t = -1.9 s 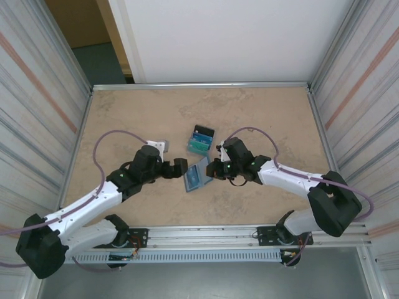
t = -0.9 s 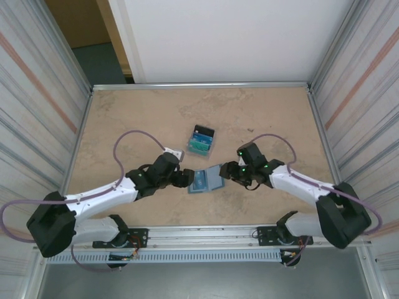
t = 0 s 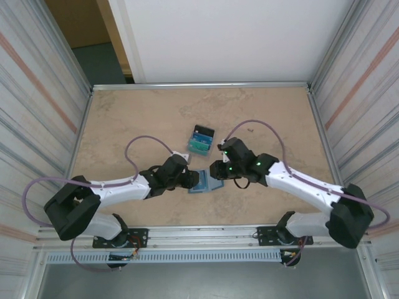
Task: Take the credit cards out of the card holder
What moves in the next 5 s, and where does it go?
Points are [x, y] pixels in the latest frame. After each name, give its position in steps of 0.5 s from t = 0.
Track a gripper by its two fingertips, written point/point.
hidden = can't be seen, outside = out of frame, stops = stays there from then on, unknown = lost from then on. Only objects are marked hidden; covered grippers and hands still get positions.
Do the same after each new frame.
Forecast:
robot's right gripper: [211, 169]/[215, 169] [205, 178]/[207, 178] [219, 171]/[221, 172] [223, 175]/[225, 176] [224, 172]/[227, 174] [218, 167]/[221, 168] [205, 176]/[208, 177] stops

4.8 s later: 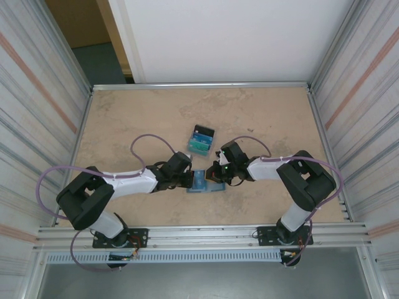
blue credit card: [199, 180] [203, 180] [206, 180] [206, 179] [207, 179] [207, 178] [208, 177] [213, 175] [215, 165] [212, 145] [206, 133]
robot's left gripper: [192, 176]/[192, 177] [192, 177]/[192, 177] [190, 174]/[193, 175] [198, 175]/[200, 176] [201, 176]/[202, 177] [202, 177]/[202, 177] [201, 177]/[201, 177] [196, 175]/[197, 175] [193, 176]/[193, 176] [189, 173]/[196, 174] [172, 159]/[192, 160]
robot's right gripper: [205, 176]/[205, 176] [210, 176]/[210, 176] [212, 175]/[213, 175] [213, 175]/[213, 175] [212, 174]/[215, 175] [209, 174]/[211, 175] [209, 173]/[210, 173] [216, 171]/[216, 172] [218, 159]/[219, 159] [214, 140]/[214, 140] [207, 127]/[207, 127]

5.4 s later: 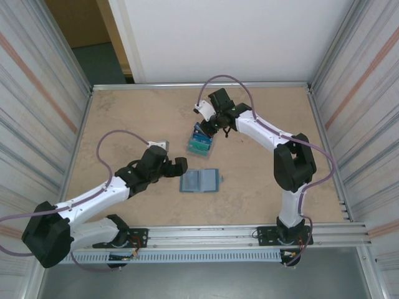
robot's left gripper: [163, 161]/[183, 160] [156, 164]/[176, 160] [157, 163]/[176, 159] [158, 162]/[177, 158] [158, 162]/[177, 158] [158, 162]/[177, 158] [152, 160]/[171, 155] [137, 161]/[157, 153] [132, 170]/[151, 160] stops
robot's right gripper: [203, 125]/[203, 125] [202, 130]/[202, 130] [203, 132]/[203, 132] [205, 133]/[205, 133] [207, 131]/[207, 131] [206, 131]/[208, 128] [207, 124]/[213, 120] [195, 165]/[205, 162] [186, 183]/[195, 180] stops

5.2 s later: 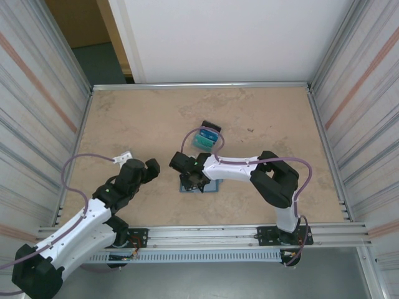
blue card holder wallet: [199, 180] [202, 179] [204, 179] [206, 178] stops
robot's left gripper: [133, 171]/[152, 161] [136, 168]/[156, 159] [140, 165]/[160, 158] [151, 160]/[173, 158] [166, 164]/[187, 166] [172, 170]/[193, 175] stops
robot's right gripper: [189, 183]/[194, 182] [199, 179]/[201, 179] [205, 174]/[210, 172] [215, 171]/[221, 170] [223, 167]/[228, 166] [213, 166]/[216, 166] [207, 169]/[210, 169] [207, 171]/[209, 172] [206, 173]/[208, 174] stops

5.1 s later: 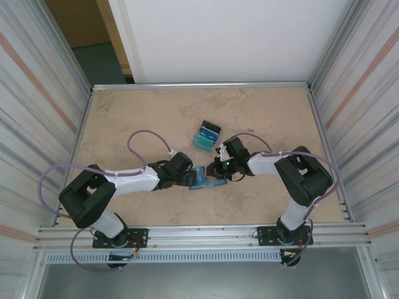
blue credit card: [200, 177] [203, 177] [205, 176] [207, 176] [208, 176] [209, 176] [210, 175] [209, 174] [211, 174] [214, 174] [218, 170]
robot's left gripper: [171, 171]/[192, 174] [171, 171]/[192, 174] [171, 171]/[192, 174] [170, 170]/[191, 174] [172, 166]/[193, 171] [178, 164]/[198, 171] [180, 164]/[200, 172] [180, 163]/[199, 172] [180, 163]/[199, 172] [178, 162]/[197, 171] [172, 161]/[191, 171]
robot's right gripper: [205, 173]/[205, 173] [207, 173]/[207, 173] [210, 173]/[211, 173] [214, 174]/[214, 174] [215, 174]/[215, 174] [215, 173]/[215, 173] [217, 172]/[217, 172] [211, 168]/[213, 170] [210, 169]/[210, 169] [216, 169]/[216, 169] [219, 166]/[220, 166]

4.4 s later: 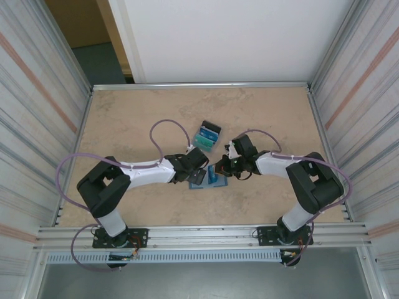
blue credit card: [213, 174] [218, 173] [218, 154] [216, 138] [213, 131] [210, 128] [209, 132] stops
robot's left gripper: [179, 163]/[199, 171] [173, 161]/[192, 171] [169, 155]/[190, 163] [155, 157]/[178, 160] [152, 160]/[174, 161] [152, 160]/[175, 160] [152, 159]/[174, 159] [152, 160]/[174, 159] [147, 160]/[169, 156] [145, 162]/[167, 158] [142, 165]/[163, 159]
robot's right gripper: [215, 170]/[215, 170] [219, 168]/[219, 168] [220, 150]/[220, 150] [216, 132]/[217, 132] [213, 126]/[213, 126] [210, 124]/[210, 123] [209, 128]/[209, 127] [209, 128]/[211, 126] [209, 130]/[217, 126] [204, 153]/[215, 150] [192, 171]/[203, 167]

